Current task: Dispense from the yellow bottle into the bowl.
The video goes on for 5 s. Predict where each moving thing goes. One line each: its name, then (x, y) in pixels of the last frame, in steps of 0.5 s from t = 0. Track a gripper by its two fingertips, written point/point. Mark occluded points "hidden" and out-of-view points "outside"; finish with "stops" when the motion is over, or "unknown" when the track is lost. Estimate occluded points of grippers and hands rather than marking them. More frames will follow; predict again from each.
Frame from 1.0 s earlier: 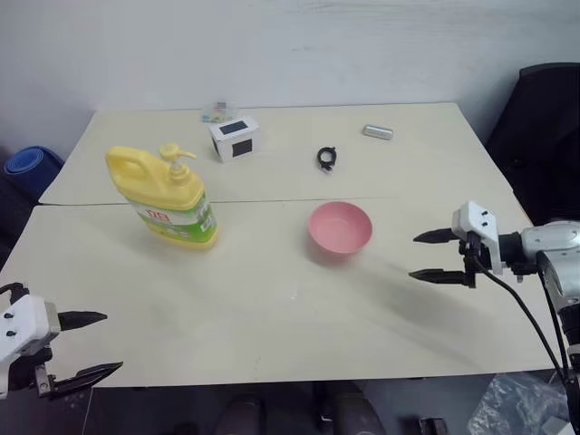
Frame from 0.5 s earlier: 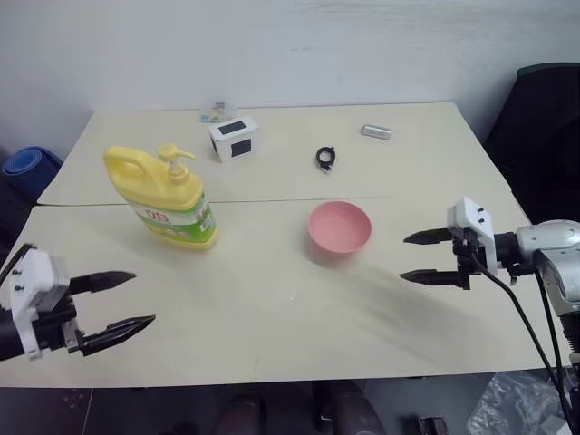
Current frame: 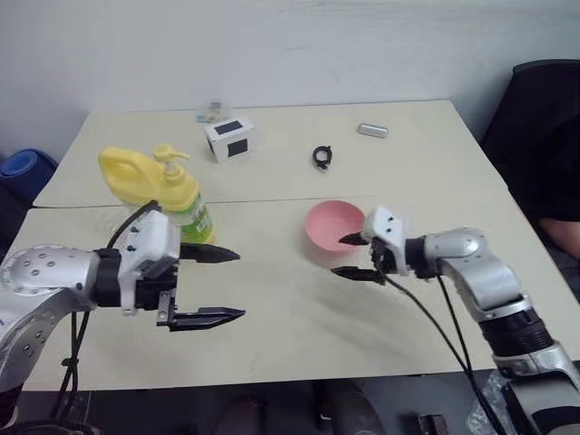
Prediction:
pink bowl: (335, 228) (334, 228) (344, 222) (297, 200) (249, 178) (209, 180) (186, 173) (193, 176) stops
yellow bottle pump head: (167, 153) (167, 153) (167, 153) (165, 150) (164, 147) (140, 150) (141, 149) (141, 149) (142, 149) (145, 150) (146, 151)
left gripper: (240, 257)/(246, 312) (246, 261)/(252, 313) (245, 250)/(251, 301) (185, 172)/(190, 201) (125, 93)/(129, 101) (152, 116)/(156, 122) (141, 118)/(145, 125) (141, 122)/(144, 128) (143, 129)/(146, 135) (149, 131)/(151, 137) (150, 136)/(153, 140)
right gripper: (339, 240)/(330, 270) (332, 240)/(323, 262) (331, 238)/(324, 245) (296, 217)/(293, 228) (261, 197)/(261, 212) (227, 196)/(229, 213) (208, 190)/(211, 208) (216, 195)/(219, 212) (223, 197)/(227, 212) stops

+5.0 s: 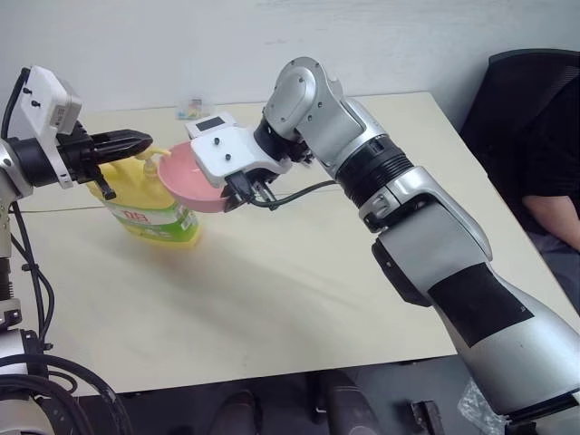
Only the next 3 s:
pink bowl: (196, 177) (192, 180) (194, 188) (192, 190) (208, 188) (251, 212) (276, 237)
yellow bottle pump head: (146, 151) (146, 153) (150, 163) (149, 163) (139, 151) stops
left gripper: (150, 136)/(153, 140) (149, 139)/(152, 143) (154, 153)/(157, 159) (154, 151)/(158, 157) (124, 108)/(142, 129) (102, 170)/(127, 207) (93, 252)/(122, 298)
right gripper: (220, 197)/(224, 212) (218, 201)/(223, 217) (219, 208)/(223, 223) (217, 210)/(221, 225) (234, 208)/(237, 223) (266, 230)/(271, 248) (284, 252)/(293, 276)

